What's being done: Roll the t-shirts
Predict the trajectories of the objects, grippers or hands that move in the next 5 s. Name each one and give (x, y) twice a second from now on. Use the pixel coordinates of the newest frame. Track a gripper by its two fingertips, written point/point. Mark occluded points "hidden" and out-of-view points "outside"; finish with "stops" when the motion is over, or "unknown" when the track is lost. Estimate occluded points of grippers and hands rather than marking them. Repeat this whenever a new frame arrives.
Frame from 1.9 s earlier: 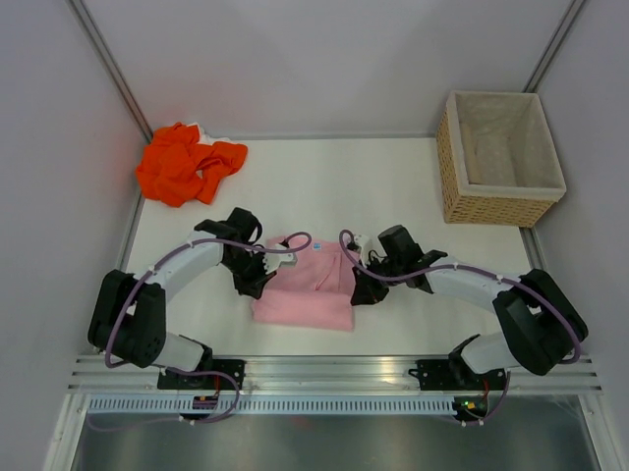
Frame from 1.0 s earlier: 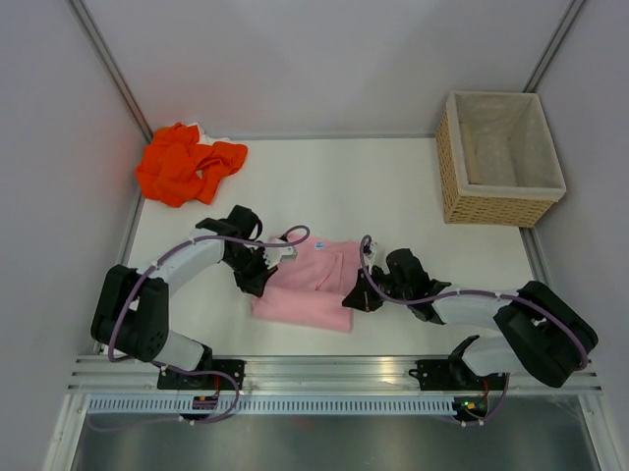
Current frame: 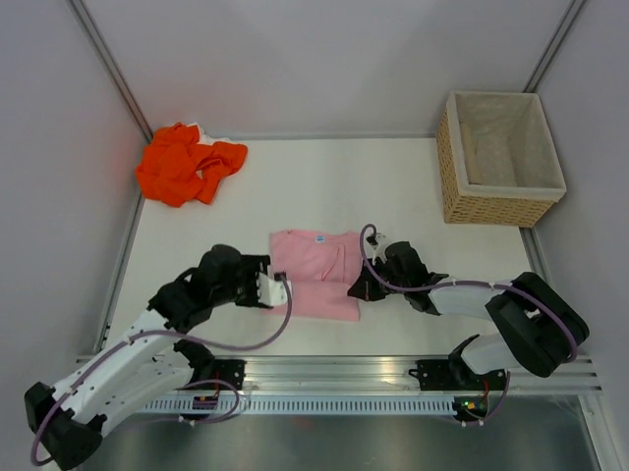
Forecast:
pink t-shirt: (314, 275) (314, 275) (314, 274) (313, 272) (312, 272) (310, 275) (302, 298) (298, 298) (297, 294) stops
robot's left gripper: (262, 260)/(264, 285) (269, 296)/(263, 315) (265, 303)/(265, 303) (265, 296)/(265, 296) (264, 298)/(264, 298) (263, 299)/(263, 299) (245, 320)/(245, 320) (246, 312)/(246, 312) (249, 297)/(249, 297) (250, 293)/(250, 293) (249, 285)/(254, 295)
robot's right gripper: (349, 292)/(349, 292) (349, 294)/(349, 294) (347, 292)/(350, 291) (345, 295)/(351, 281) (351, 324)/(352, 309) (348, 313)/(348, 313) (338, 341)/(338, 341) (340, 307)/(340, 307) (343, 292)/(347, 286) (339, 290)/(345, 281) (336, 292)/(336, 292)

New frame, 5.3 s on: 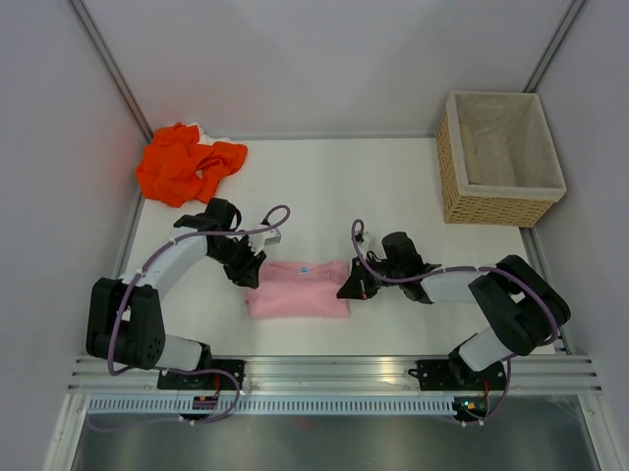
pink t-shirt: (298, 290) (302, 291) (306, 290) (311, 287) (313, 286) (314, 286) (314, 286) (314, 286) (314, 283) (311, 291) (305, 309)
robot's left gripper: (255, 281)/(258, 286) (257, 288)/(257, 288) (260, 283)/(260, 283) (250, 269)/(253, 272) (271, 277)/(273, 307) (269, 300)/(267, 317) (268, 306)/(268, 306) (270, 302)/(270, 302) (270, 302)/(270, 302) (270, 305)/(270, 305) (257, 311)/(257, 311)
robot's right gripper: (338, 295)/(338, 295) (342, 299)/(342, 299) (350, 294)/(350, 294) (352, 288)/(352, 288) (353, 286)/(354, 286) (353, 286)/(356, 286) (352, 273)/(356, 264) (351, 315)/(352, 301) (353, 304)/(355, 291) (348, 300)/(348, 300) (348, 330)/(348, 330)

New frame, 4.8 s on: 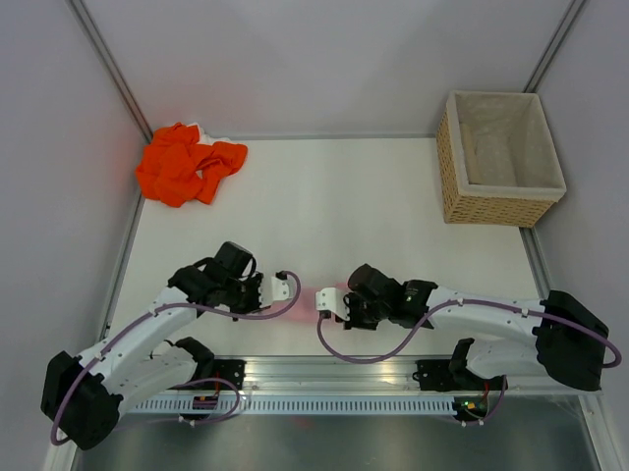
pink t-shirt: (306, 305) (303, 317) (300, 314) (297, 312) (300, 303) (302, 296) (303, 295) stops
robot's left gripper: (260, 309)/(260, 309) (252, 312)/(252, 312) (251, 294)/(253, 312) (250, 283)/(259, 303) (247, 276)/(257, 296) (249, 297)/(258, 316) (259, 306)/(259, 306) (254, 310)/(254, 313) (254, 271)/(261, 285) (262, 263)/(271, 276) (265, 276)/(265, 276)
robot's right gripper: (347, 320)/(347, 320) (347, 323)/(347, 323) (339, 308)/(339, 308) (336, 311)/(336, 311) (339, 297)/(339, 297) (340, 290)/(340, 290) (340, 290)/(340, 290) (344, 291)/(344, 291) (344, 291)/(344, 291) (344, 290)/(344, 290) (349, 274)/(354, 269)

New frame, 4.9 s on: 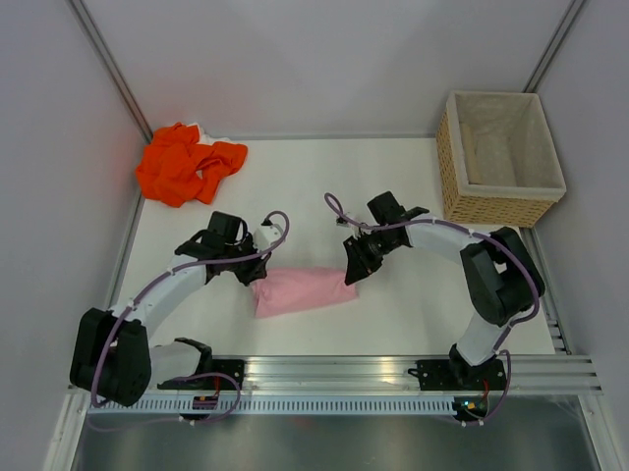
pink t-shirt: (303, 290) (301, 290) (300, 290) (298, 290) (299, 301) (298, 316) (297, 316) (296, 312) (294, 312) (286, 312) (296, 310)
robot's left gripper: (266, 275)/(266, 275) (263, 274)/(263, 274) (260, 272)/(260, 272) (258, 274)/(258, 274) (256, 284)/(256, 284) (254, 300)/(254, 300) (253, 298)/(253, 298) (252, 296)/(252, 296) (250, 295)/(250, 295) (250, 294)/(251, 295) (241, 271)/(249, 282)
robot's right gripper: (346, 282)/(349, 279) (359, 203)/(387, 183) (344, 279)/(361, 263) (332, 283)/(340, 276) (333, 296)/(333, 296) (337, 316)/(337, 316) (337, 304)/(343, 304) (333, 272)/(351, 262) (301, 295)/(310, 280) (293, 302)/(298, 291) (308, 300)/(309, 299)

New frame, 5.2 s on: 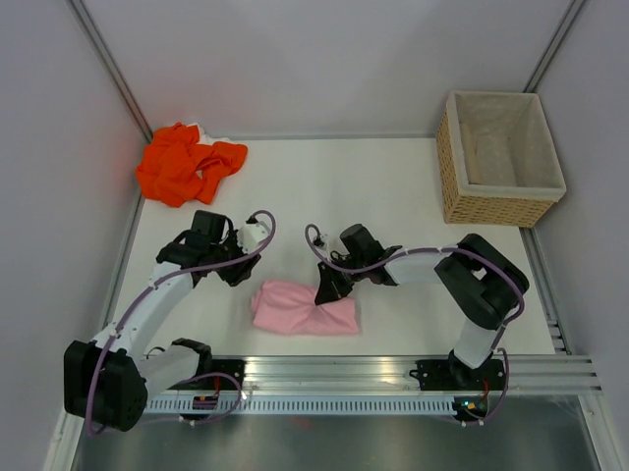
pink t-shirt: (305, 309) (312, 304) (313, 306) (312, 308) (310, 308) (313, 297) (315, 293) stops
robot's left gripper: (241, 264)/(250, 275) (235, 262)/(246, 275) (211, 261)/(228, 275) (207, 264)/(225, 278) (207, 264)/(225, 278) (209, 265)/(227, 279) (228, 250)/(247, 265) (268, 246)/(285, 262) (279, 258)/(289, 266) (287, 266)/(287, 266) (280, 228)/(280, 228)
robot's right gripper: (317, 301)/(318, 300) (322, 294)/(339, 279) (307, 313)/(320, 282) (310, 323)/(318, 292) (306, 322)/(314, 294) (311, 298)/(317, 288) (310, 292)/(328, 268) (350, 295)/(377, 288) (348, 295)/(364, 293) (347, 290)/(347, 290) (343, 241)/(343, 241)

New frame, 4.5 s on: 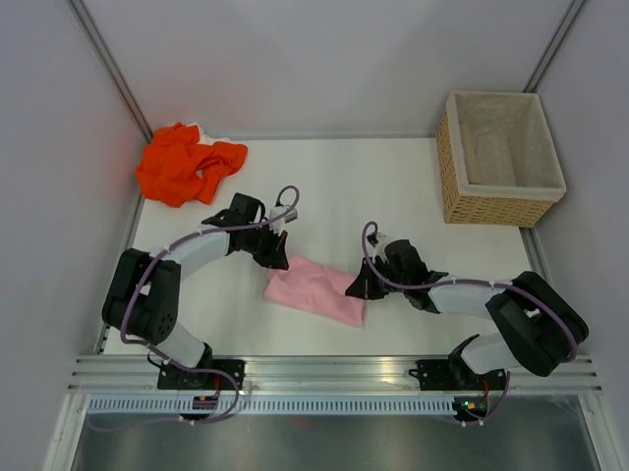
robot's left gripper: (288, 267)/(288, 267) (280, 231)/(280, 231) (276, 276)/(276, 276) (273, 286)/(273, 286) (262, 274)/(269, 283) (257, 283)/(263, 292) (258, 291)/(260, 293) (209, 257)/(234, 274) (185, 268)/(216, 282) (187, 269)/(217, 283) (190, 270)/(220, 284)
robot's right gripper: (347, 292)/(347, 292) (343, 243)/(343, 243) (355, 293)/(355, 293) (352, 293)/(354, 293) (350, 282)/(358, 283) (352, 278)/(352, 278) (351, 273)/(362, 274) (313, 274)/(326, 243) (312, 312)/(309, 280) (308, 312)/(305, 281) (305, 310)/(306, 282)

